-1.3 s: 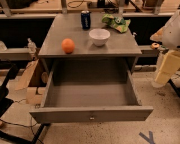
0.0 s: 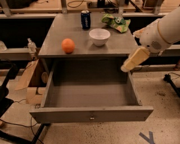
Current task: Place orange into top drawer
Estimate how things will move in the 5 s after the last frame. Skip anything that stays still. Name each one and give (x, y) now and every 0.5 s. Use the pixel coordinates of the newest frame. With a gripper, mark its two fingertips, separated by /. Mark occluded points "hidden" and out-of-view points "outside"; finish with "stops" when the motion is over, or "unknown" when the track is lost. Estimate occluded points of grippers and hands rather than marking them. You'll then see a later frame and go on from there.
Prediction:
robot gripper: (123, 69)/(134, 34) (100, 52)/(115, 25) (91, 43)/(108, 19) (88, 42)/(106, 20) (76, 51)/(93, 29) (69, 55)/(84, 33) (65, 55)/(79, 33) (64, 52)/(77, 33) (62, 54)/(75, 34) (61, 52)/(71, 37) (61, 51)/(69, 39)

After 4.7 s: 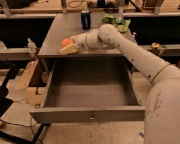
orange: (68, 46) (68, 45) (67, 45) (67, 46) (69, 50) (72, 69) (75, 79) (79, 83) (82, 82) stops
robot gripper: (60, 52)/(70, 38) (61, 50)/(69, 39) (60, 50)/(68, 39) (60, 51)/(68, 40) (61, 56)/(70, 44) (64, 75)/(73, 63) (68, 84)/(76, 73) (72, 88)/(80, 77) (76, 87)/(83, 77) stops

